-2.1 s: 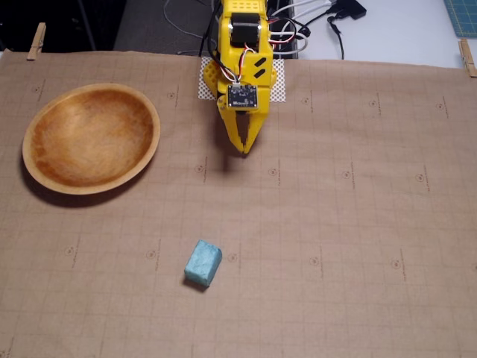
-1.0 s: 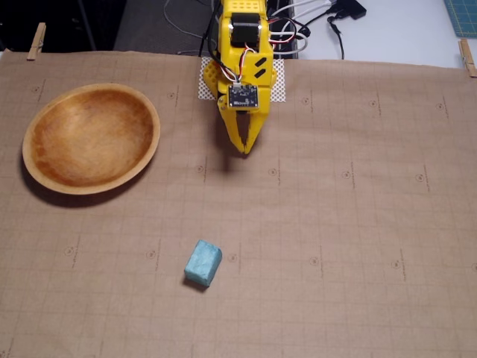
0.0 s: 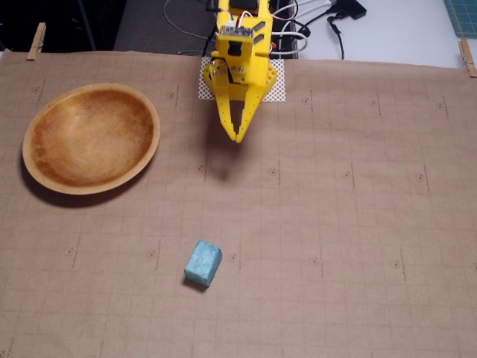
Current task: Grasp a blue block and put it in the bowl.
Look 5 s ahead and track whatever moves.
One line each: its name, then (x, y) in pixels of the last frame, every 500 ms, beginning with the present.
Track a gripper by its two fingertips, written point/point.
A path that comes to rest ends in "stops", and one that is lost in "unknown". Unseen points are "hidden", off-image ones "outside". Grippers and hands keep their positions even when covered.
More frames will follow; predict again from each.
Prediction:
blue block: (203, 263) (203, 263) (203, 263) (203, 263) (203, 263) (203, 263) (203, 263) (203, 263) (203, 263) (213, 265) (221, 259)
gripper: (235, 143)/(235, 143) (218, 142)/(188, 136) (208, 136)/(156, 123) (216, 159)/(163, 149) (243, 189)/(190, 185) (237, 210)/(171, 203) (235, 237)/(172, 228) (234, 261)/(170, 252) (233, 271)/(171, 261) (231, 280)/(202, 275) (231, 275)/(215, 272)

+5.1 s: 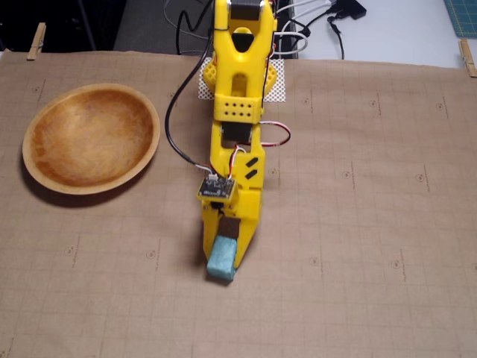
blue block: (222, 258) (218, 225) (186, 181) (122, 130) (89, 109) (94, 114) (99, 119) (100, 119) (96, 112) (93, 118) (91, 127)
gripper: (232, 270)/(215, 267) (234, 237)/(218, 235) (202, 198)/(184, 195) (120, 146)/(106, 139) (78, 118)/(69, 109) (85, 127)/(77, 118) (100, 138)/(94, 128) (96, 130)/(90, 120) (91, 123)/(87, 113) (99, 137)/(95, 127) (96, 143)/(92, 133)

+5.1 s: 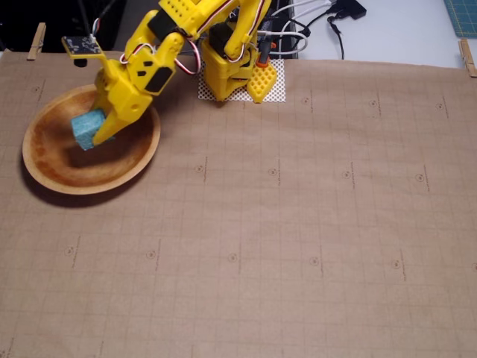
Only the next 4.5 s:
blue block: (91, 129) (89, 141) (95, 137) stops
gripper: (91, 144)/(87, 134) (76, 138)/(71, 123) (76, 137)/(70, 118) (79, 144)/(69, 125) (127, 150)/(101, 138) (208, 159)/(203, 158) (247, 178)/(244, 178) (244, 173)/(242, 173) (243, 156)/(241, 156) (237, 153)/(235, 153)

